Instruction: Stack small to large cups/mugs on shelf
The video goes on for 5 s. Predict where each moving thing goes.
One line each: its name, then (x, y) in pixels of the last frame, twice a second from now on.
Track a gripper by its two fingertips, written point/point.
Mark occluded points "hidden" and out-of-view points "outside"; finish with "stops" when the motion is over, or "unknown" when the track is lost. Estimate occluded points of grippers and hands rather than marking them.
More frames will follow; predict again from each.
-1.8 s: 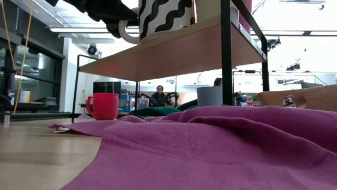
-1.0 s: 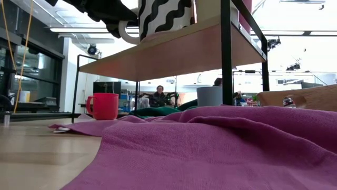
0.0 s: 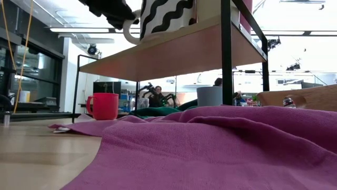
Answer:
left gripper: (135, 17)/(138, 22) (136, 23)/(136, 26) (136, 26)/(134, 28) (136, 25)/(135, 28) (135, 14)/(136, 18) outside outside outside outside (100, 49)/(97, 48) (97, 57)/(94, 57)

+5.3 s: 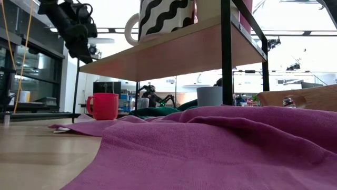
red mug: (104, 107) (104, 107) (104, 107) (104, 107) (104, 107) (103, 106) (103, 106) (108, 84) (114, 58) (117, 35) (122, 28)
left gripper: (92, 64)/(89, 64) (93, 73)/(87, 73) (98, 85)/(93, 85) (102, 94)/(96, 94) (102, 98)/(97, 99) (101, 100)/(97, 101) (100, 101)/(97, 101) (104, 78)/(102, 78) (109, 52)/(106, 52) (113, 27)/(110, 27) (119, 20)/(116, 20)

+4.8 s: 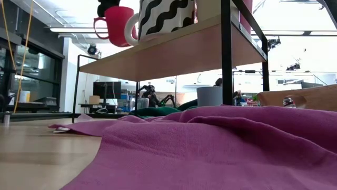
red mug: (118, 26) (127, 30) (136, 35) (142, 36) (143, 35) (138, 26) (136, 24) (134, 23) (135, 29) stops
left gripper: (115, 18)/(112, 18) (124, 22)/(121, 22) (133, 27)/(131, 27) (139, 29)/(137, 29) (140, 27)/(137, 27) (134, 15)/(131, 15) (132, 11)/(129, 11) (131, 10)/(128, 10) (132, 18)/(130, 18) stops

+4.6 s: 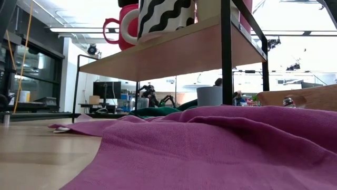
red mug: (136, 28) (136, 30) (135, 31) (134, 32) (134, 34) stops
left gripper: (133, 17)/(131, 17) (133, 19)/(130, 19) (132, 21)/(129, 21) (133, 22)/(130, 22) (135, 23)/(129, 23) (139, 23)/(130, 23) (143, 21)/(133, 21) (148, 16)/(137, 16) (155, 11)/(144, 12) (155, 22)/(145, 23) (151, 28)/(141, 29)

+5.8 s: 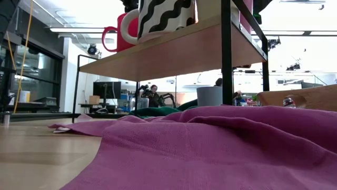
gray cup: (211, 102) (211, 102) (211, 102) (210, 102) (209, 101) (205, 98) (197, 85) (194, 75) hidden hidden hidden
left gripper: (145, 37)/(136, 38) (145, 38)/(135, 39) (144, 38)/(135, 39) (144, 38)/(135, 39) (144, 38)/(135, 39) (144, 38)/(135, 39) (144, 38)/(134, 39) (142, 36)/(133, 37) (141, 33)/(132, 34) (142, 28)/(132, 29) (145, 20)/(136, 21)
right gripper: (222, 77)/(231, 79) (217, 87)/(227, 89) (213, 92)/(224, 93) (213, 92)/(222, 94) (214, 94)/(220, 94) (213, 92)/(216, 93) (204, 79)/(208, 79) (201, 61)/(204, 62) (196, 44)/(199, 44) (191, 30)/(194, 30) (186, 21)/(189, 22)

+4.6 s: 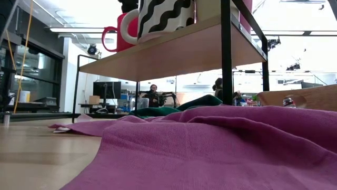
left gripper: (142, 27)/(133, 28) (145, 18)/(136, 20) (148, 11)/(140, 13) (149, 9)/(141, 11) outside outside outside outside outside outside outside
right gripper: (190, 27)/(193, 27) (185, 20)/(188, 20) (182, 15)/(185, 16) (180, 16)/(183, 16) (178, 18)/(181, 18) (177, 20)/(180, 21) (176, 22)/(180, 23) stops

